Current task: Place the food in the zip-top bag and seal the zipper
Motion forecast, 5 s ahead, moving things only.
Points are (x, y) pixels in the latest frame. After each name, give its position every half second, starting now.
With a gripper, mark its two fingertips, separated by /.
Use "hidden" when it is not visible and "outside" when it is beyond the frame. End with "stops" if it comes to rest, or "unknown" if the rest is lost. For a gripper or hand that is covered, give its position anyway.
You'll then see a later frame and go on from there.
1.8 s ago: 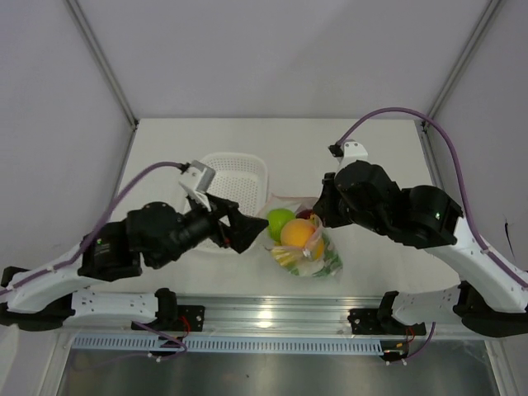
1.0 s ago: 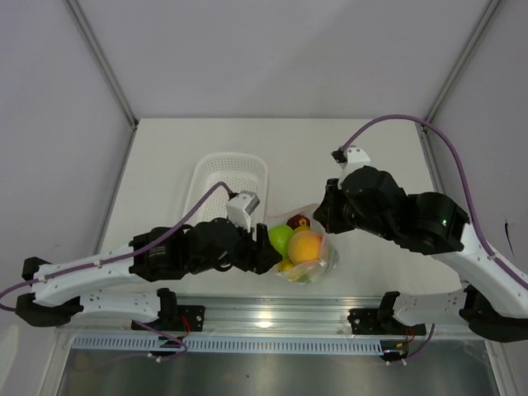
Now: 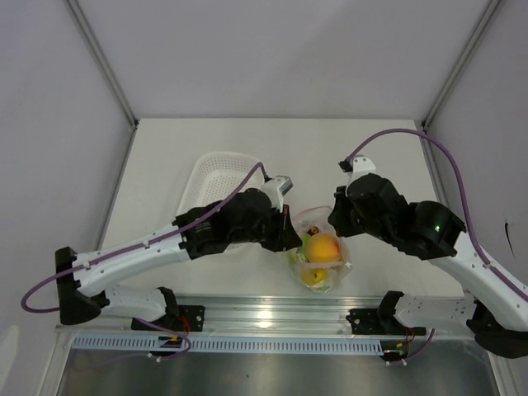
clear zip-top bag filled with fruit and vegetables: (319, 248) (318, 239) (315, 228) (312, 225) (309, 222) (302, 213) (302, 212) (301, 211) stops
robot's left gripper: (301, 242)/(301, 242) (307, 228)/(307, 228) (302, 218)/(302, 218) (304, 218)/(304, 218) (313, 203)/(313, 203) (298, 189)/(298, 189) (298, 187)/(298, 187) (294, 186)/(294, 186) (295, 187)/(295, 187) (293, 185)/(293, 185) (291, 184)/(291, 184)
robot's right gripper: (330, 218)/(330, 218) (331, 208)/(331, 208) (327, 198)/(327, 198) (320, 191)/(320, 191) (321, 177)/(321, 177) (317, 175)/(318, 175) (319, 169)/(340, 168) (335, 212)/(355, 208) (329, 222)/(345, 216) (325, 214)/(334, 209) (324, 211)/(330, 208)

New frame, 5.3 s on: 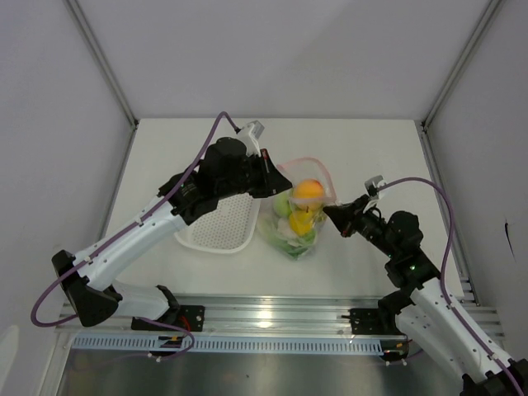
clear zip-top bag filled with fruit and vegetables: (297, 210) (309, 211) (308, 213) (307, 215) (308, 217) (306, 218) (302, 220) (296, 223) (290, 226) (288, 227) (286, 227)
robot's left gripper: (290, 184)/(290, 184) (284, 187)/(284, 187) (258, 180)/(281, 190) (288, 168)/(297, 205) (322, 179)/(316, 217) (321, 193)/(318, 214) (309, 201)/(308, 207) (306, 201)/(306, 201) (305, 202)/(305, 202) (305, 201)/(305, 201) (303, 184)/(306, 207)
robot's right gripper: (324, 207)/(324, 207) (328, 199)/(328, 199) (318, 204)/(318, 204) (317, 203)/(317, 203) (317, 205)/(317, 205) (317, 204)/(317, 204) (316, 204)/(316, 204) (308, 209)/(314, 200) (308, 203)/(311, 197) (305, 202)/(306, 200) (304, 207)/(304, 207)

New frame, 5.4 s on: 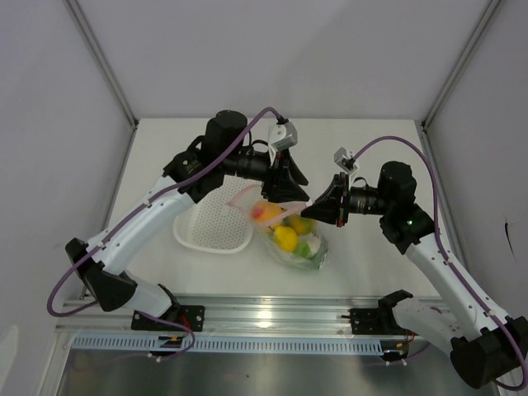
robot's left gripper: (308, 184)/(309, 198) (310, 195)/(311, 207) (312, 201)/(312, 206) (312, 203)/(312, 203) (311, 202)/(311, 202) (301, 202)/(301, 202) (299, 201)/(299, 201) (298, 200)/(298, 200) (293, 194)/(293, 194) (279, 195)/(279, 195) (285, 204)/(285, 204)
robot's right gripper: (301, 212)/(301, 212) (301, 210)/(301, 210) (302, 210)/(302, 210) (304, 208)/(304, 208) (308, 207)/(308, 207) (313, 204)/(313, 204) (302, 210)/(303, 205) (296, 205)/(296, 205) (312, 193)/(312, 193) (321, 190)/(321, 190) (293, 207)/(299, 196)

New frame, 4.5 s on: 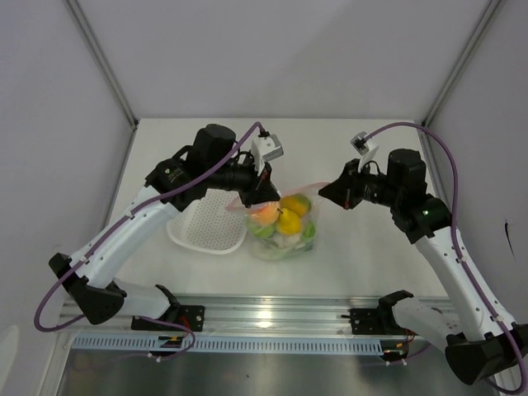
clear zip-top bag filled with fruit and vegetables: (280, 220) (281, 231) (286, 226) (286, 224) (286, 229) (291, 233) (295, 232) (296, 231) (296, 232) (295, 233) (300, 231)
robot's left gripper: (279, 196)/(279, 196) (285, 204)/(285, 204) (286, 202)/(286, 202) (283, 195)/(283, 195) (286, 205)/(286, 205) (294, 204)/(294, 204) (265, 191)/(272, 212) (267, 189)/(275, 211) (272, 193)/(277, 210) (274, 210)/(274, 210) (284, 206)/(284, 206)
robot's right gripper: (320, 191)/(320, 191) (292, 208)/(297, 198) (292, 207)/(292, 207) (313, 192)/(313, 192) (302, 209)/(311, 200) (304, 211)/(304, 211) (303, 213)/(303, 213) (302, 215)/(302, 215) (301, 216)/(301, 216) (303, 215)/(303, 215) (309, 204)/(309, 204)

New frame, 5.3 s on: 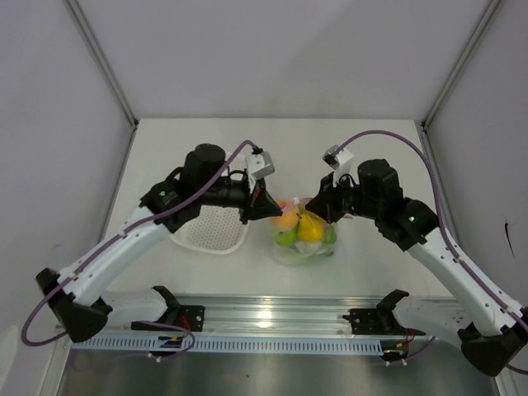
robot's left gripper: (283, 212)/(283, 212) (277, 200)/(279, 209) (284, 186)/(285, 221) (296, 199)/(294, 215) (293, 208)/(292, 214) (291, 207)/(290, 219) (288, 209)/(288, 209) (278, 209)/(278, 209) (265, 213)/(265, 213) (265, 216)/(265, 216) (256, 209)/(256, 209)
robot's right gripper: (307, 205)/(307, 205) (305, 209)/(305, 209) (300, 212)/(300, 212) (296, 218)/(296, 218) (298, 222)/(298, 222) (298, 223)/(298, 223) (300, 218)/(300, 218) (317, 208)/(317, 208) (319, 210)/(319, 210) (311, 216)/(311, 216) (324, 207)/(324, 207)

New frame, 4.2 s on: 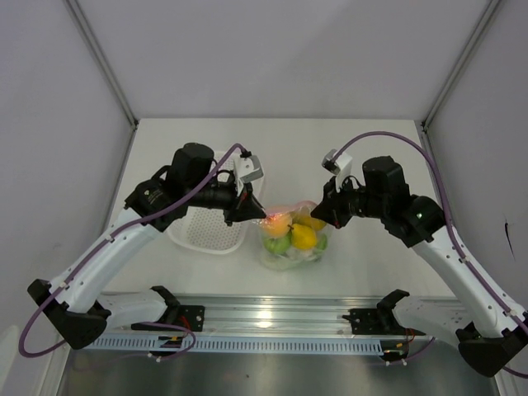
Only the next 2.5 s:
clear zip-top bag filled with fruit and vegetables: (295, 233) (298, 231) (302, 228) (314, 216) (340, 202) (352, 201)
robot's left gripper: (266, 214)/(266, 214) (261, 211)/(261, 211) (254, 209)/(254, 209) (233, 172)/(256, 194) (243, 186)/(262, 208) (243, 195)/(261, 214)
robot's right gripper: (311, 213)/(311, 213) (318, 210)/(318, 210) (324, 207)/(324, 207) (339, 193)/(339, 193) (376, 178)/(381, 180) (383, 159)/(413, 170)

